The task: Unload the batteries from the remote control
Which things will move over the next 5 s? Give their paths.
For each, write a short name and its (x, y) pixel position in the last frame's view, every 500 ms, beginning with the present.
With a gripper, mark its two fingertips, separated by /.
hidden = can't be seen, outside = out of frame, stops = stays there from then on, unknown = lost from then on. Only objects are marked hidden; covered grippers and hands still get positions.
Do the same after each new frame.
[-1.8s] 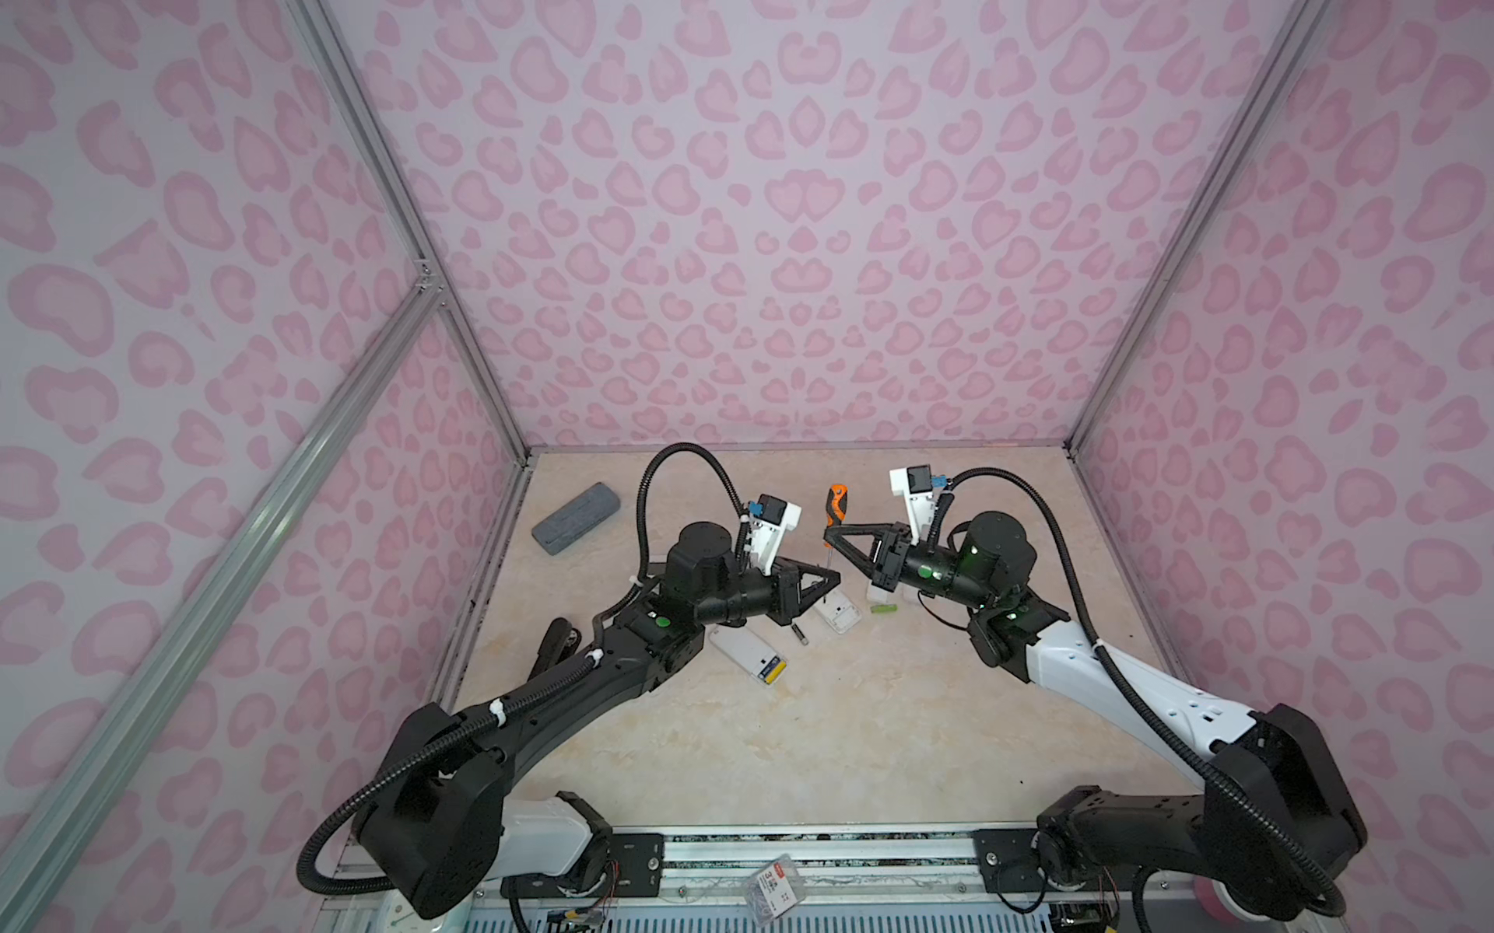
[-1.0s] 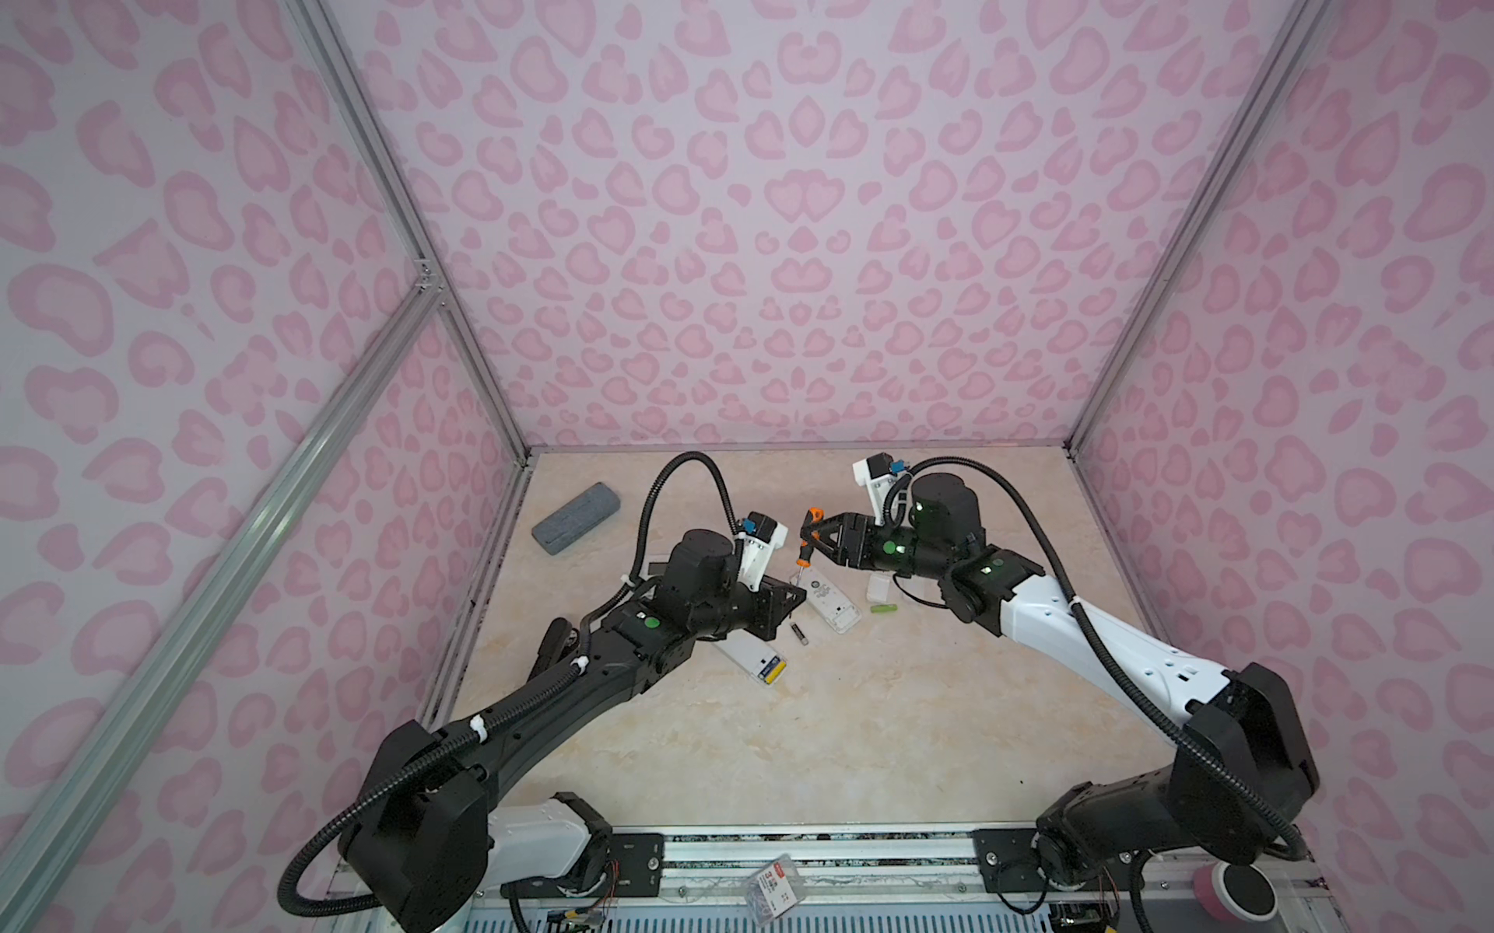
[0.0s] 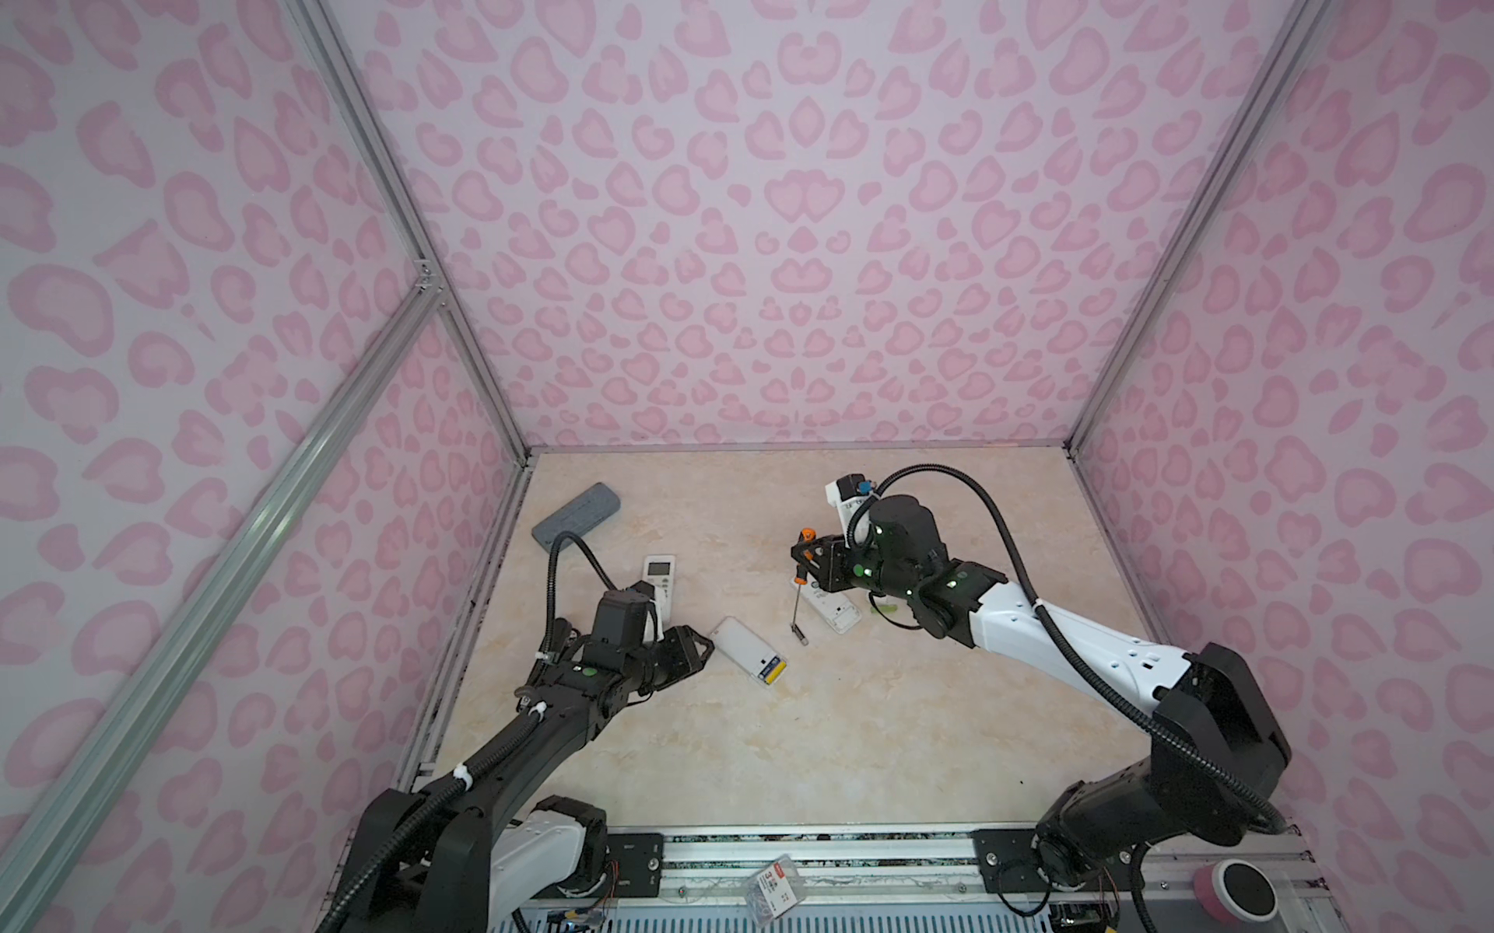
orange-handled screwdriver: (801, 574) (808, 588) (810, 598) (790, 620) stops
white remote with open battery compartment: (747, 651) (747, 651) (772, 641) (778, 641) stops
robot's left gripper: (693, 656)/(713, 645) (728, 675)/(737, 665) (762, 649)/(769, 644) (761, 645)/(771, 637) (772, 685)/(779, 681) (777, 687)/(783, 684) stops
robot's right gripper: (794, 551)/(802, 550) (799, 564)/(807, 561) (806, 571)/(814, 568) (779, 601)/(787, 596) (765, 605)/(771, 597) (775, 606)/(779, 598) stops

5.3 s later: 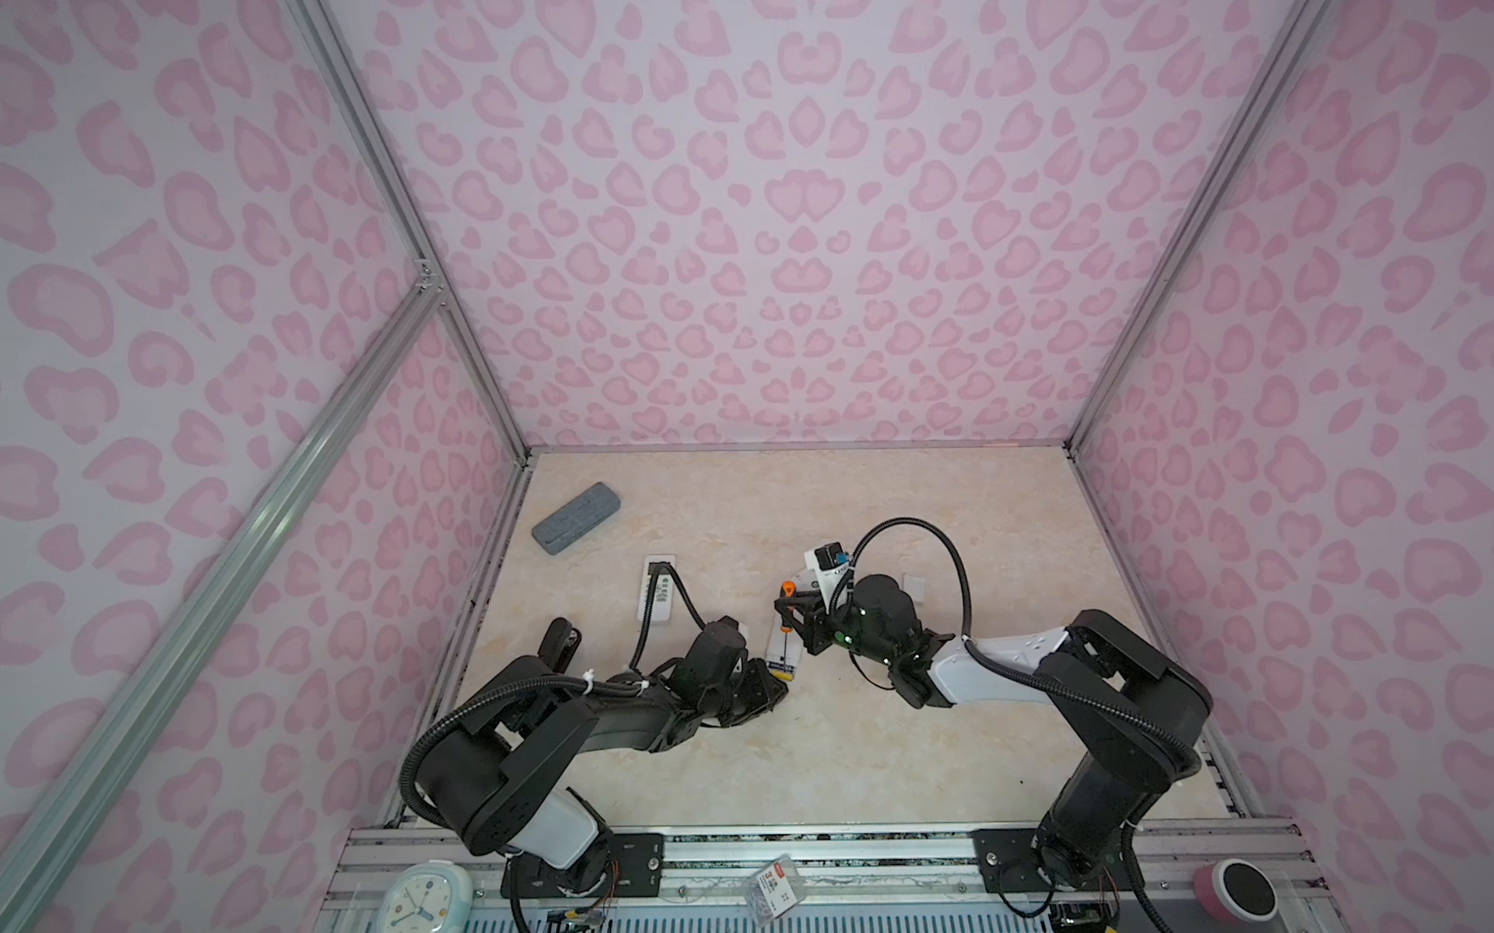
yellow battery: (780, 676) (780, 676) (778, 681) (777, 681) (775, 681) (775, 681) (775, 681) (775, 681) (775, 681) (775, 681) (885, 767)

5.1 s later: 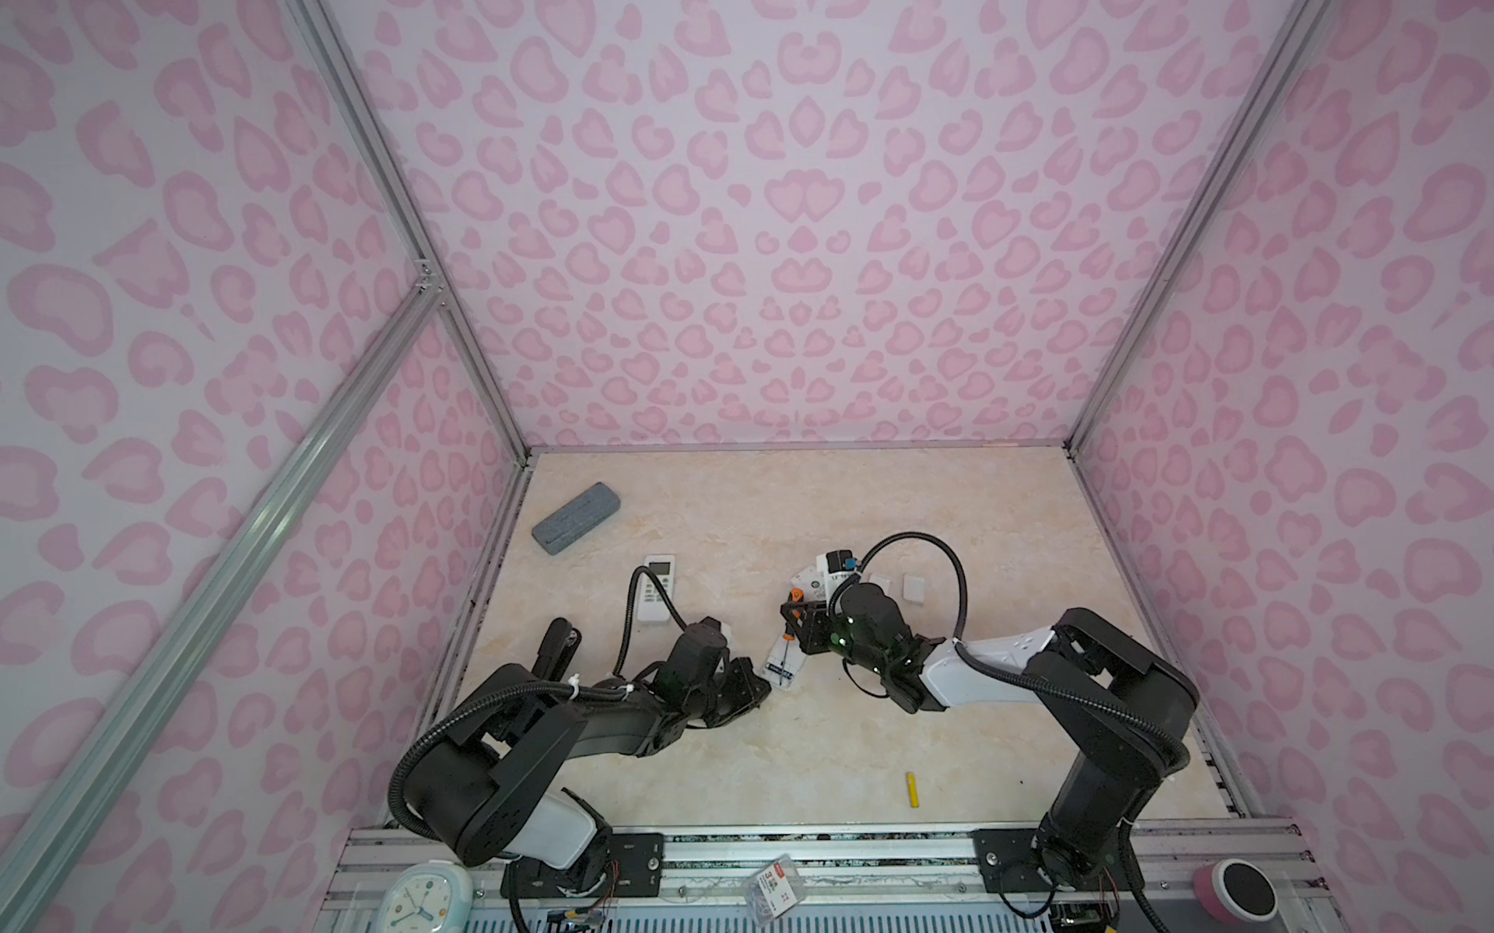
orange-handled screwdriver: (789, 630) (805, 613) hidden (1144, 714) (1151, 714) (1131, 723) (1003, 685) (850, 635) (761, 618) (765, 624) (777, 629)
yellow battery: (913, 788) (1001, 788) (1058, 783) (1094, 780) (1113, 777) (1118, 780) hidden hidden hidden hidden hidden
robot's left gripper: (769, 689)/(770, 688) (770, 686)/(771, 686) (788, 657)/(789, 657) (773, 644)/(774, 643) (743, 637)/(744, 636) (730, 643)/(731, 642) (726, 661)/(729, 659) (738, 677)/(742, 674) (757, 678)/(761, 675) (767, 684)/(770, 681) (772, 682)/(775, 680)
robot's right gripper: (784, 609)/(792, 609) (800, 589)/(808, 587) (1031, 588)/(1042, 593) (1163, 685)/(1175, 691) (1173, 712)/(1185, 719) (1154, 722)/(1165, 730) (1020, 598)/(1032, 602) (795, 558)/(805, 556) (745, 597)/(753, 590) (753, 598)/(760, 591) (765, 610)/(772, 603)

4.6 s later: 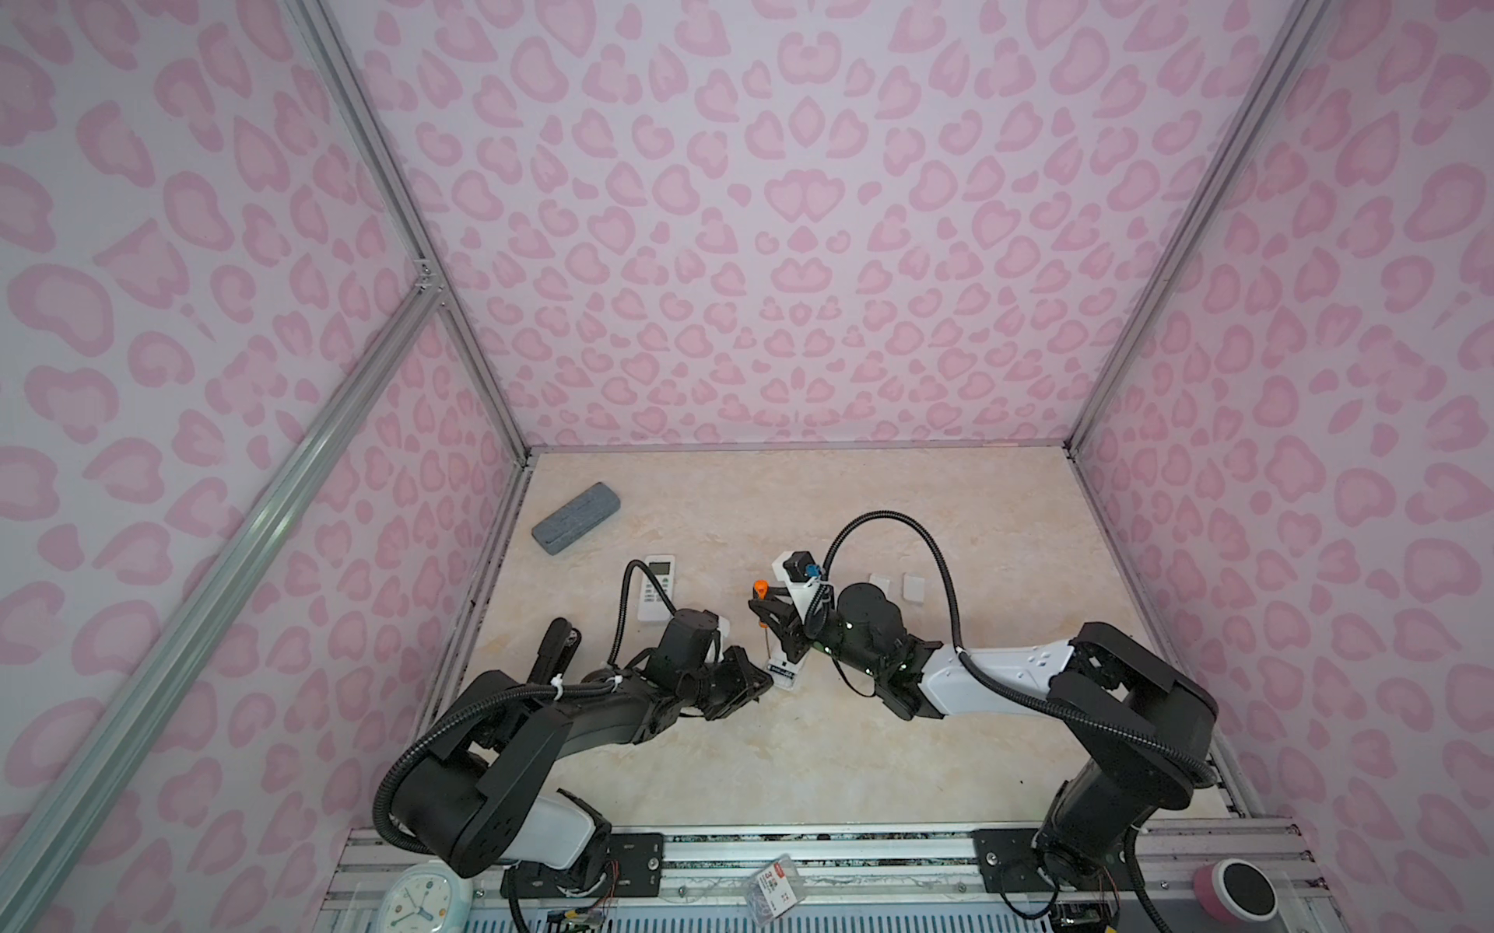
dark blue battery: (782, 672) (782, 672) (782, 672) (782, 672) (782, 672) (782, 672) (782, 672) (782, 672) (782, 672) (782, 673) (795, 702)
robot's right gripper: (753, 601)/(760, 594) (766, 610)/(773, 603) (772, 612)/(779, 605) (771, 616)/(777, 608) (769, 621)/(775, 613) (768, 630)/(775, 622) (774, 620)/(780, 614) (766, 619)/(772, 612) (765, 614)/(771, 606) (766, 621)/(772, 613) (762, 638)/(768, 629)

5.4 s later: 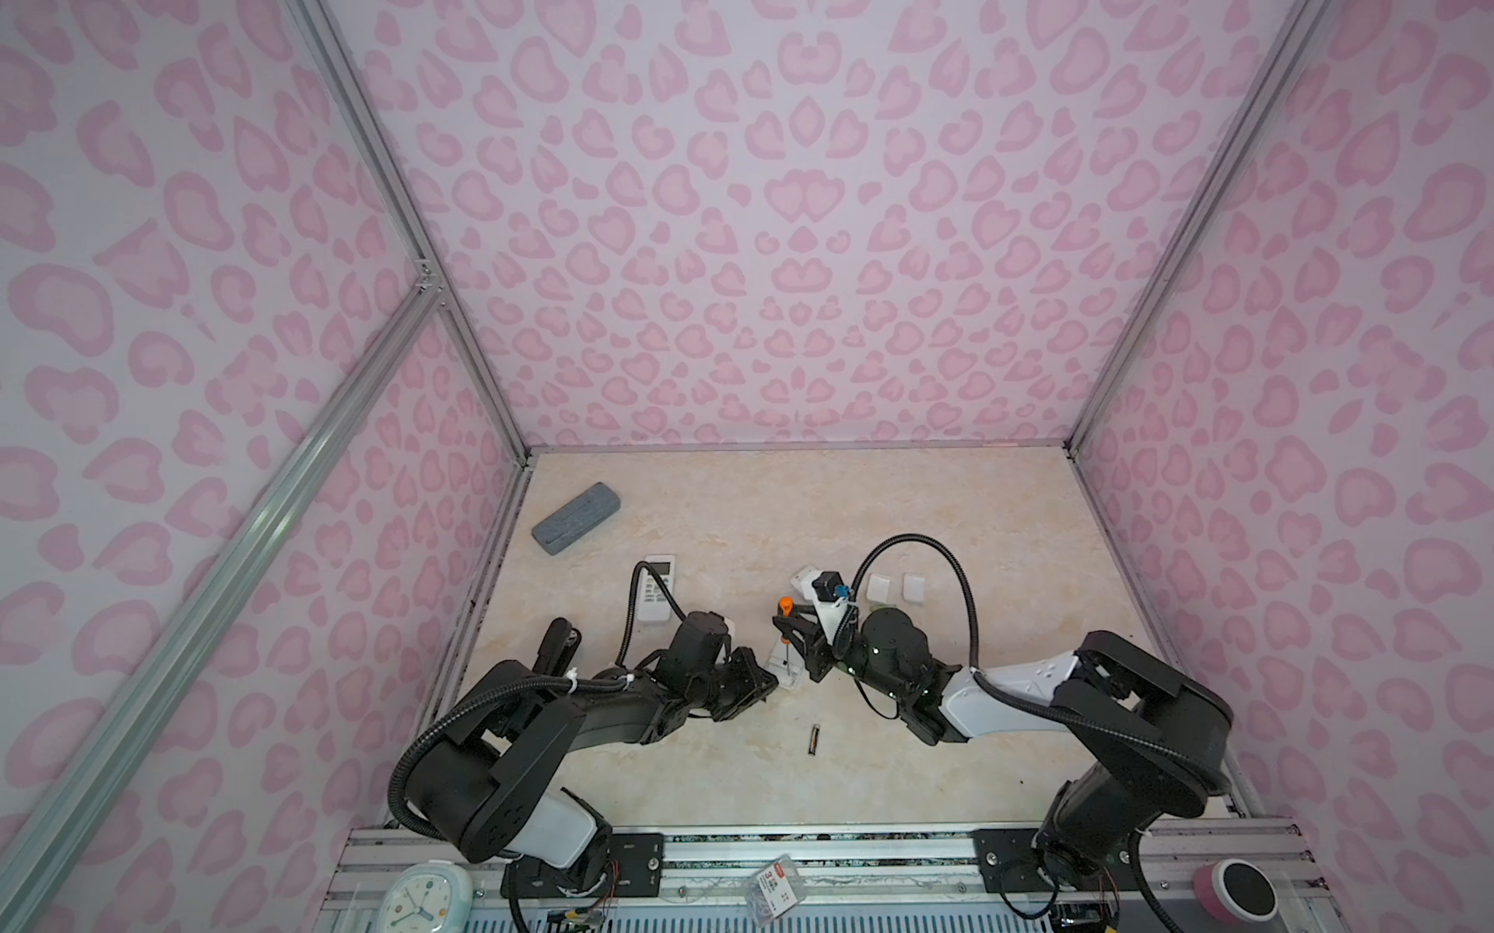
orange-handled screwdriver: (789, 637) (891, 665) (938, 679) (934, 665) (952, 669) stops
dark blue battery: (812, 739) (841, 746) (864, 751) stops
white remote with display: (656, 588) (656, 588) (656, 588) (656, 588) (656, 588) (668, 589) (679, 578) (710, 582) (721, 586) (719, 599) (724, 599)
robot's left gripper: (775, 683)/(777, 681) (776, 659)/(782, 655) (688, 617)/(710, 606) (633, 585)/(671, 570) (634, 583)/(677, 570) (656, 582)/(682, 577) (669, 569)/(697, 560) (707, 577)/(729, 561) (715, 582)/(735, 566) (709, 589)/(733, 569) (677, 576)/(705, 547)
robot's right gripper: (777, 616)/(784, 610) (887, 618)/(897, 619) (933, 660)/(944, 663) (925, 650)/(950, 656) (934, 654)/(965, 661) (933, 662)/(965, 669) (852, 646)/(881, 645) (738, 604)/(761, 603) (719, 617)/(735, 618) (722, 615)/(727, 615) (735, 627)/(742, 623)

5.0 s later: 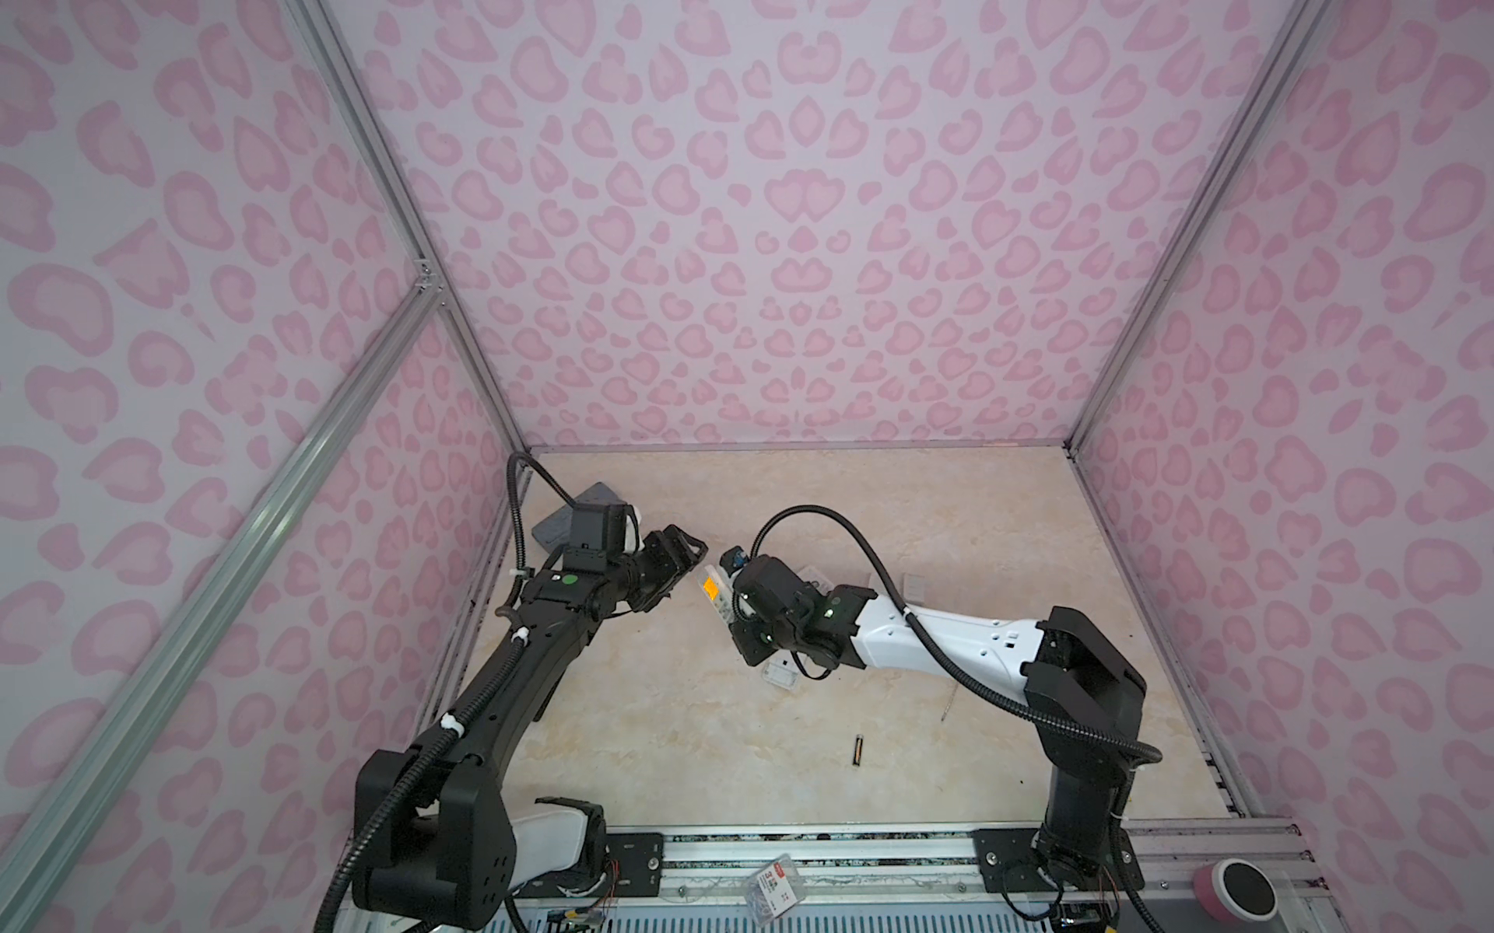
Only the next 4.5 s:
white remote with display: (724, 599) (705, 616) (710, 618) (710, 598) (712, 560) stops
robot's left gripper: (677, 576)/(705, 547) (688, 611)/(703, 575) (699, 602)/(702, 595) (686, 577)/(690, 569) (692, 535)/(695, 530) stops
robot's right gripper: (735, 627)/(742, 623) (739, 631)/(744, 624) (734, 635)/(742, 619) (746, 605)/(771, 585) (754, 565)/(773, 568) (737, 562)/(753, 568) (748, 560)/(756, 566) (742, 557)/(751, 563) (753, 559)/(757, 564) (755, 558)/(759, 562)

